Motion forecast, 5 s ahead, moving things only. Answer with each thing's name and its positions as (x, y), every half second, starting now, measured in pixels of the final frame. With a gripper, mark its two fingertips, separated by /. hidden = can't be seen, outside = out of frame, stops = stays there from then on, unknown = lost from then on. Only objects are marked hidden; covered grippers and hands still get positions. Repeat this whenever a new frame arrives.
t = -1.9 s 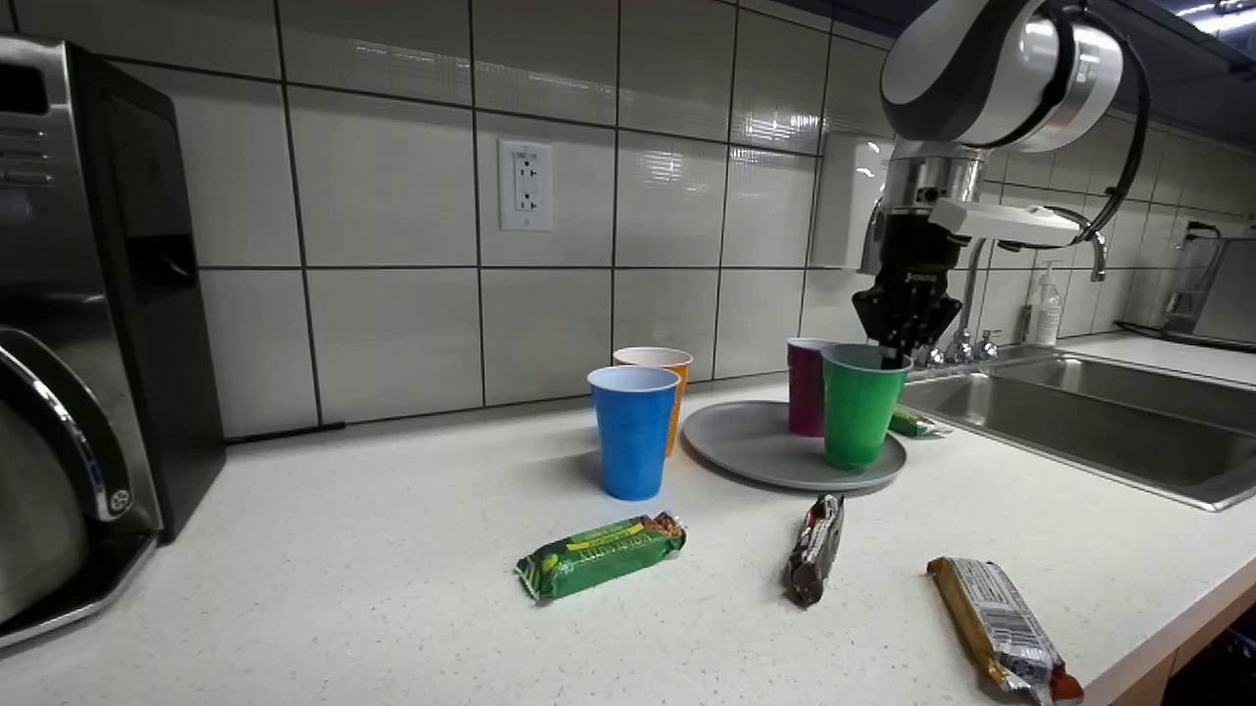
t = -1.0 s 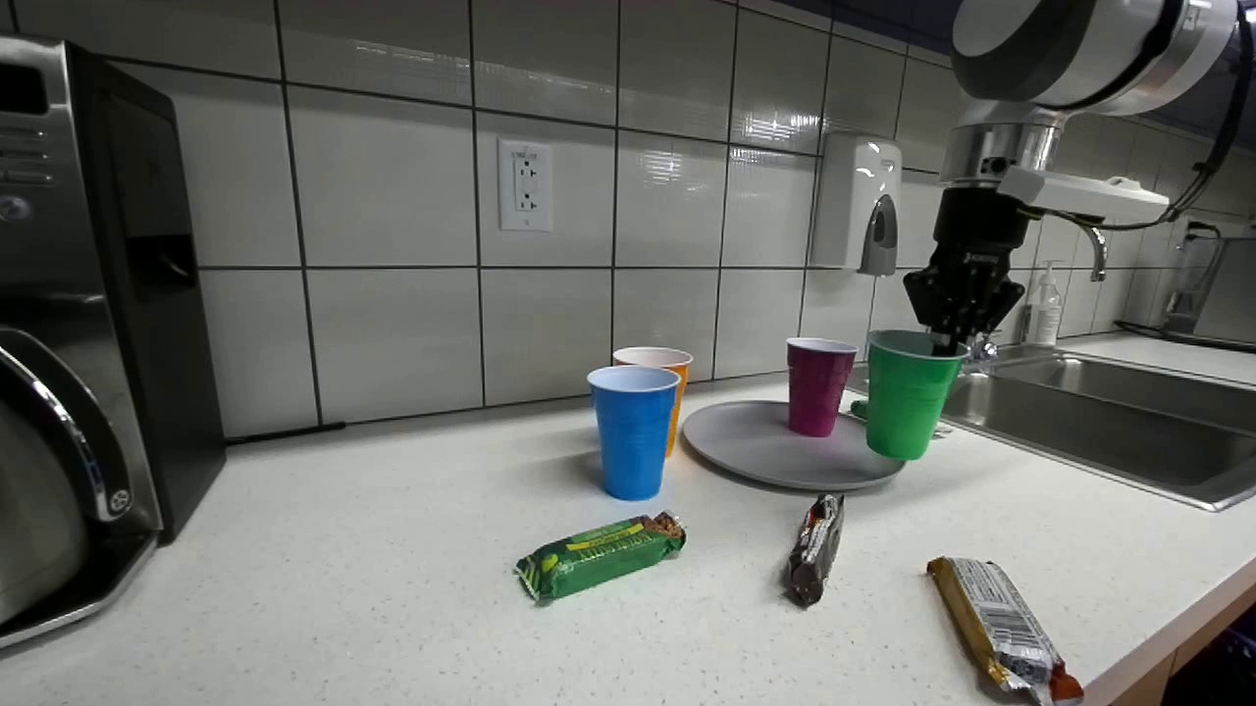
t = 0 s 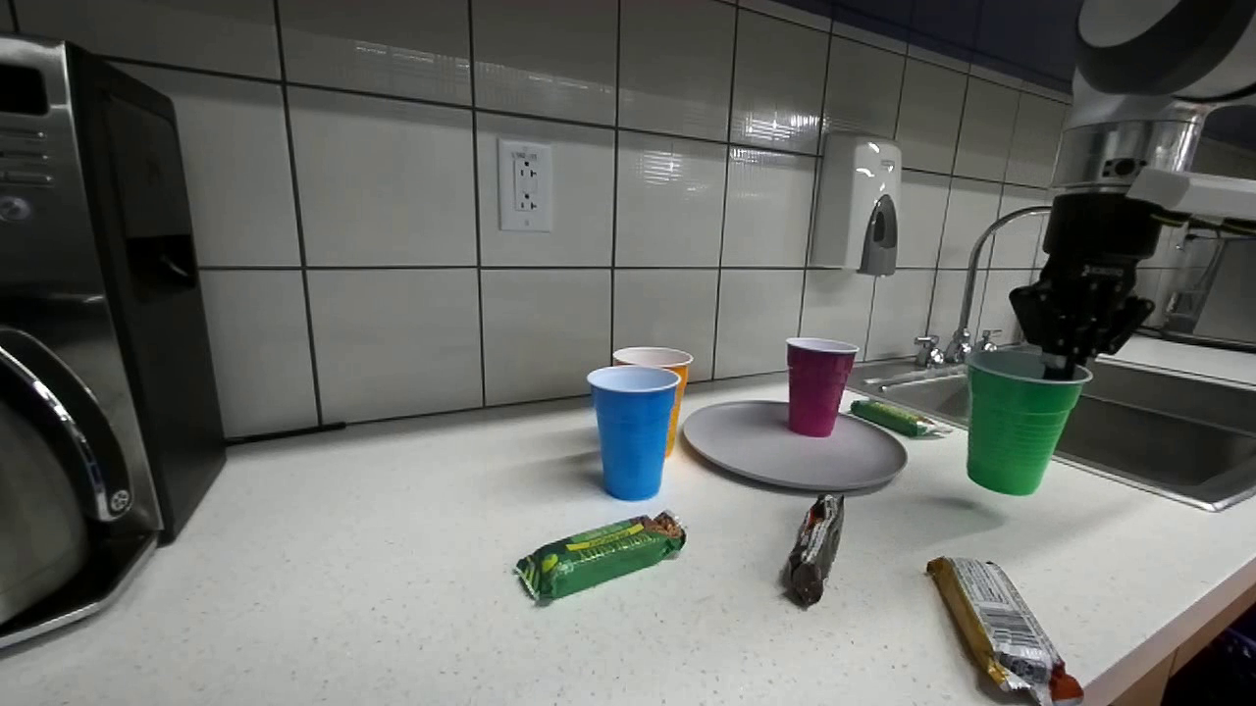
green cup: (1020, 422) (1075, 444) (1100, 460) (1111, 472) (1116, 476) (1121, 480) stops
gripper: (1062, 395)/(1058, 395) (1124, 415)/(1120, 415) (1148, 429)/(1144, 429) (1157, 439)/(1153, 439) (1180, 438)/(1136, 438) (1206, 404)/(1120, 405) (1204, 371)/(1118, 373) (1167, 345)/(1086, 348) (1081, 338)/(1010, 344) (1010, 332)/(947, 339) (956, 327)/(898, 330)

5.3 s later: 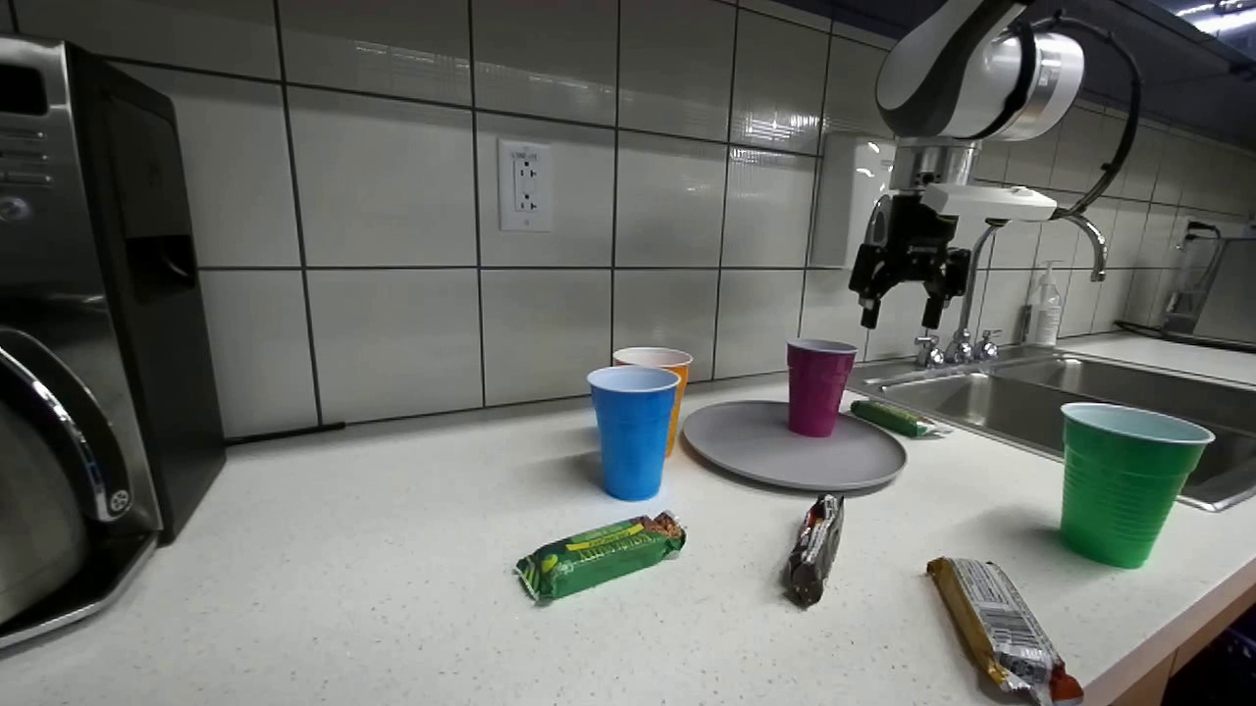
purple cup: (818, 386) (818, 386) (818, 386) (818, 386) (818, 386) (814, 385) (813, 382) (814, 375) (821, 363) (822, 354) (818, 349)
gripper: (928, 328)/(874, 329) (899, 330)/(848, 332) (880, 339)/(832, 341) (866, 349)/(818, 352) (860, 357)/(819, 359) (847, 360)/(833, 361) (838, 354)/(836, 354) (838, 347)/(835, 347) (843, 334)/(841, 334) (852, 324)/(849, 324) (844, 320)/(841, 320)

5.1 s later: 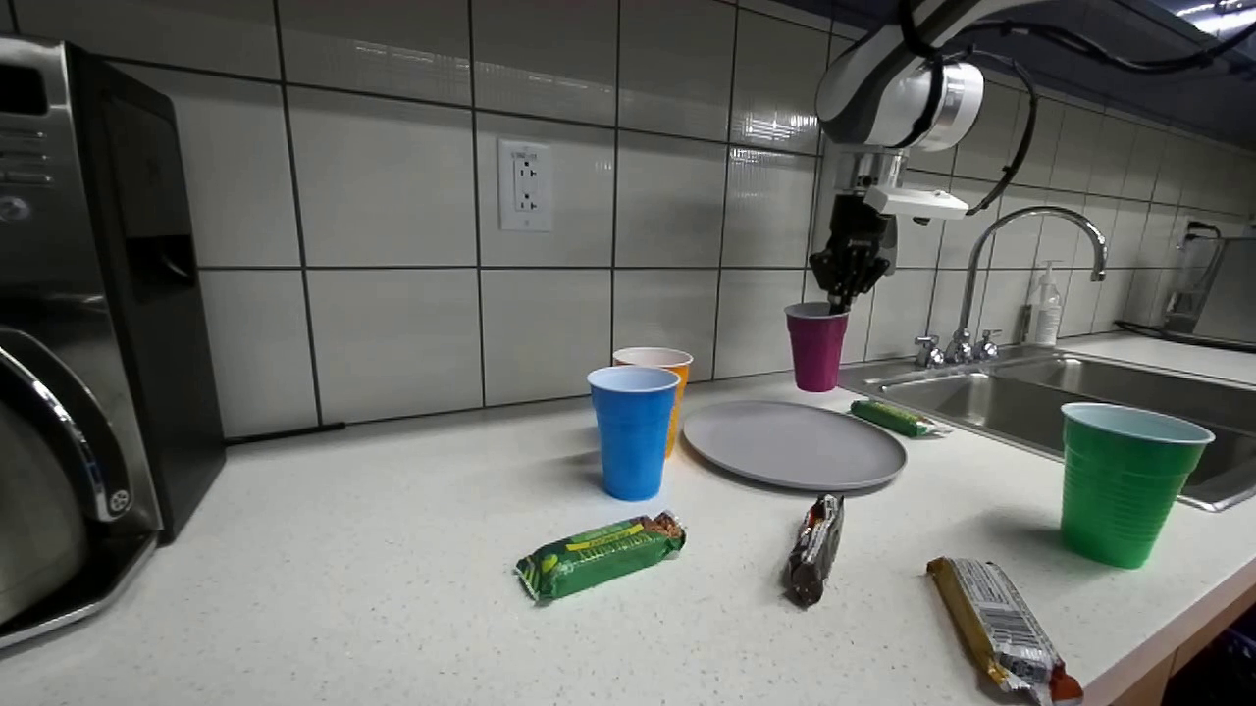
purple cup: (816, 347) (803, 352) (795, 352) (793, 354) (793, 359) stops
gripper: (840, 321)/(838, 321) (826, 328)/(824, 329) (817, 328)/(815, 328) (813, 331)/(811, 331) (814, 335)/(808, 335) (825, 332)/(796, 333) (831, 322)/(791, 324) (832, 317)/(791, 319) (838, 315)/(799, 316) (852, 316)/(814, 317) (872, 321)/(833, 321)

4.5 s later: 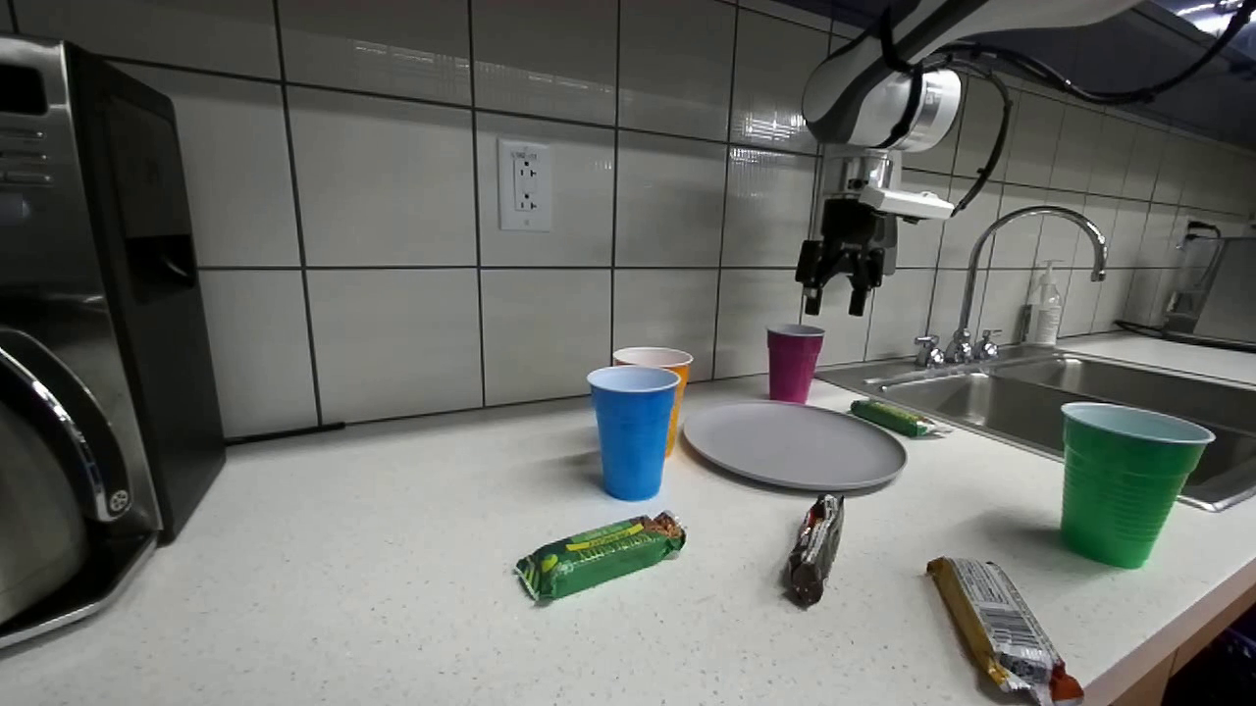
gripper: (854, 316)/(815, 317) (873, 322)/(835, 322) (898, 330)/(858, 330) (926, 342)/(885, 342) (936, 356)/(895, 358) (936, 363)/(896, 368) (934, 376)/(895, 382) (933, 389)/(894, 396) (924, 397)/(886, 404) (914, 402)/(877, 410) (908, 402)/(871, 410)

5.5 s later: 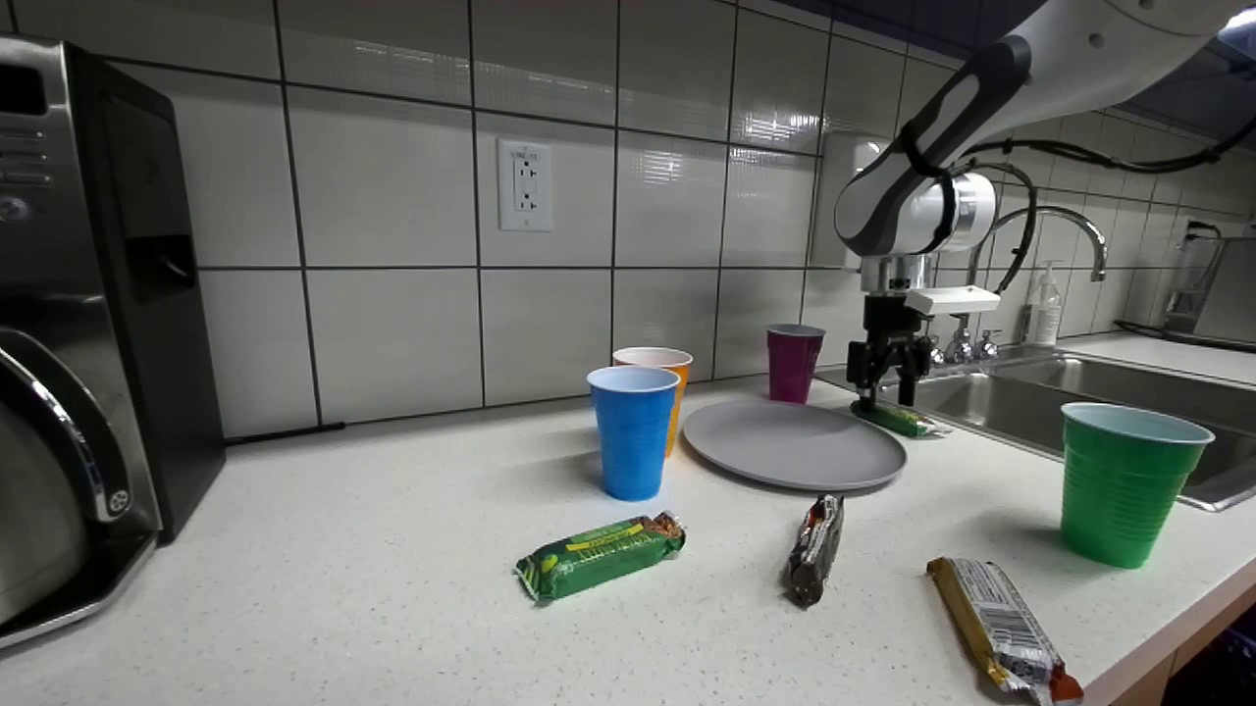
green snack bar: (895, 418) (896, 413) (896, 407) (896, 405) (894, 407) (884, 410) (865, 415) (848, 420) (846, 432) stops
gripper: (905, 406)/(871, 414) (897, 414)/(880, 418) (897, 410)/(880, 414) (899, 400)/(883, 404) (899, 402)/(883, 406) (883, 405)/(867, 409) (856, 409)/(841, 414) (842, 416)/(827, 421) (842, 415)/(824, 421) (849, 401)/(816, 412) (853, 386)/(820, 396)

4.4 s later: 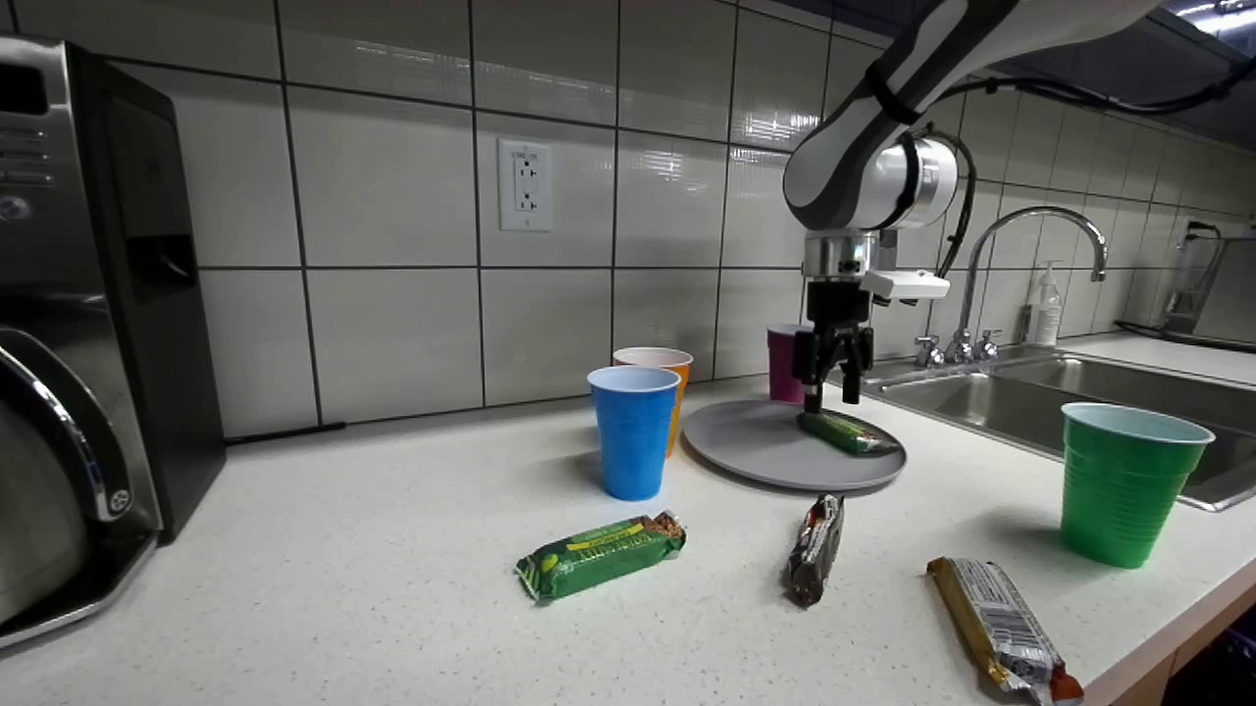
gripper: (848, 405)/(817, 415) (851, 388)/(818, 398) (863, 382)/(831, 391) (879, 380)/(851, 390) (872, 385)/(842, 397) (849, 391)/(804, 402) (855, 395)/(797, 405) (862, 405)/(792, 414) (875, 414)/(797, 423) (888, 411)/(803, 419) (872, 418)/(777, 422)

